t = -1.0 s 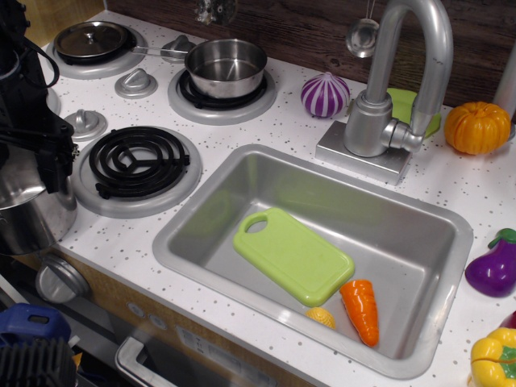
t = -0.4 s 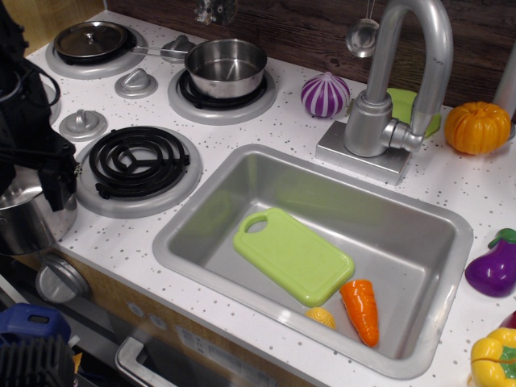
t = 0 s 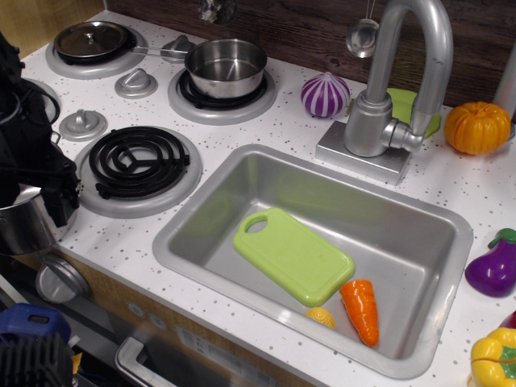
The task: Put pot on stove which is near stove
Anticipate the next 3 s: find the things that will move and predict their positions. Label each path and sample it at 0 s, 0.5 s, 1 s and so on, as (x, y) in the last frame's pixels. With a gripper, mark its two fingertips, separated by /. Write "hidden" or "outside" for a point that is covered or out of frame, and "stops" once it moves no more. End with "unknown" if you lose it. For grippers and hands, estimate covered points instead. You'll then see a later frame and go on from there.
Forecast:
tall steel pot with loop handles: (19, 195) (10, 200) (5, 184) (28, 154) (59, 139) (97, 142) (108, 136)
black robot gripper: (61, 225)/(6, 206) (48, 228)/(21, 216) (39, 209)/(31, 204) (60, 183)/(52, 178) (92, 170)/(85, 164) (132, 173)/(124, 167) (139, 166)/(131, 160)

